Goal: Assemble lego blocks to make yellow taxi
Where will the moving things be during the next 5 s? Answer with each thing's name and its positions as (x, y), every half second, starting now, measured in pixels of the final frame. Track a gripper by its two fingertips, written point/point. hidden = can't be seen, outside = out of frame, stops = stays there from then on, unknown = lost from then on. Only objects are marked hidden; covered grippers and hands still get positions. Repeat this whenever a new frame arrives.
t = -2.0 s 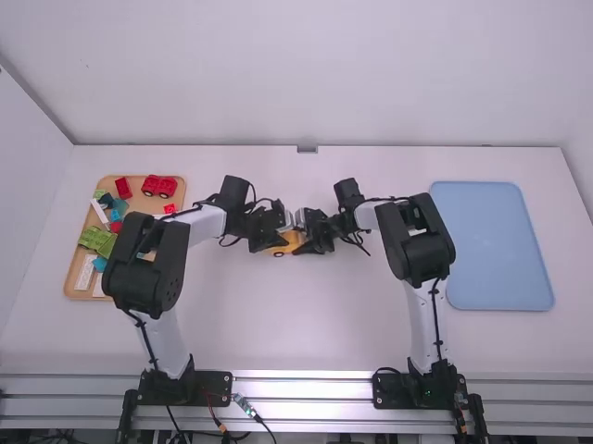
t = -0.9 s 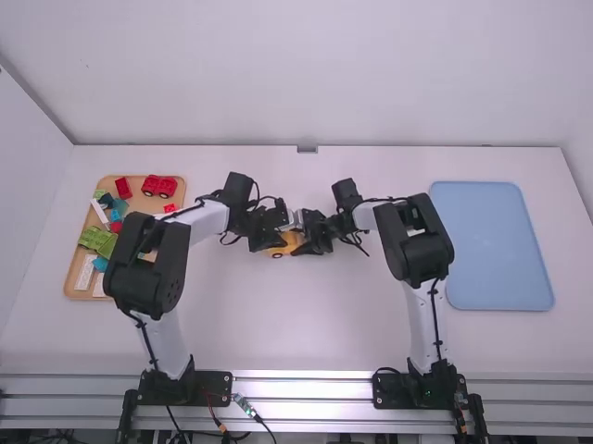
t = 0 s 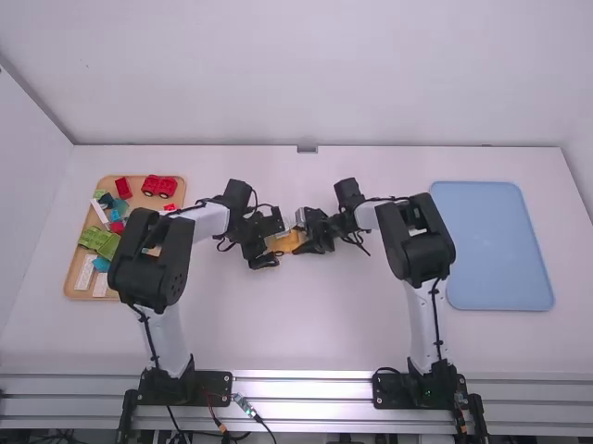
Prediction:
robot's left gripper: (270, 235)/(277, 264) (262, 224)/(274, 253) (277, 220)/(277, 220) (286, 227)/(286, 227) (290, 232)/(290, 232) (292, 234)/(292, 234) (291, 235)/(291, 235) (292, 230)/(292, 230) (291, 224)/(293, 231) (277, 208)/(285, 237) (264, 201)/(276, 232)
robot's right gripper: (296, 249)/(294, 232) (297, 248)/(295, 232) (297, 248)/(295, 232) (297, 248)/(296, 231) (297, 248)/(296, 231) (297, 248)/(296, 231) (298, 247)/(296, 230) (298, 245)/(297, 229) (299, 245)/(298, 228) (300, 246)/(299, 226) (301, 250)/(300, 222)

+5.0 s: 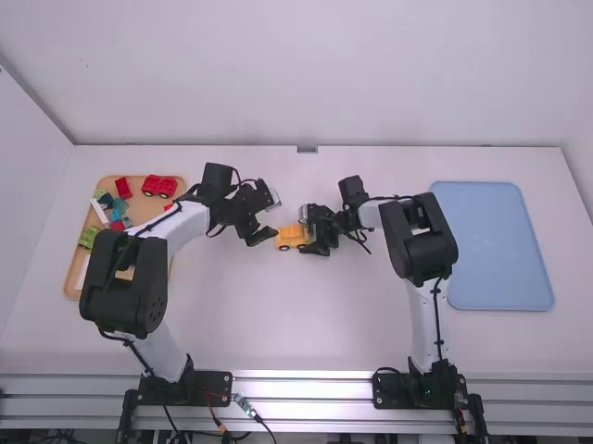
yellow lego taxi: (293, 237) (292, 237) (292, 233) (311, 213) (353, 188) (419, 200) (475, 227) (486, 241) (479, 250) (482, 256) hidden
robot's left gripper: (264, 201)/(276, 232) (249, 206)/(270, 234) (241, 206)/(266, 229) (241, 205)/(267, 227) (241, 202)/(268, 222) (240, 207)/(268, 224) (239, 206)/(269, 221) (246, 207)/(274, 223) (246, 209)/(274, 225) (246, 209)/(274, 225) (236, 208)/(267, 221)
robot's right gripper: (301, 250)/(300, 222) (296, 251)/(295, 225) (294, 245)/(293, 227) (305, 232)/(308, 216) (346, 194)/(358, 181) (418, 209)/(440, 206) (473, 233)/(496, 240) (473, 246)/(494, 254) (470, 252)/(492, 259) (462, 251)/(498, 264) (459, 238)/(499, 249)

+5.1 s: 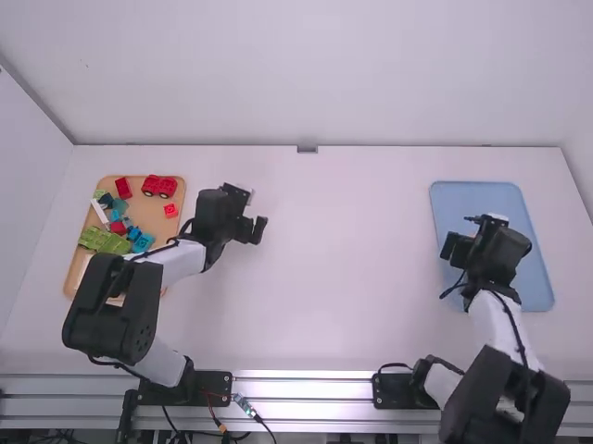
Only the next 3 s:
robot's left gripper: (235, 207)/(266, 219) (222, 209)/(254, 218) (197, 246)/(224, 248) (199, 283)/(214, 284) (204, 292)/(207, 292) (201, 272)/(201, 272) (196, 261)/(196, 261)
robot's right gripper: (452, 235)/(493, 244) (411, 228)/(452, 226) (402, 252)/(432, 252) (408, 271)/(422, 271) (420, 258)/(425, 258) (426, 254)/(426, 254) (426, 254)/(426, 254)

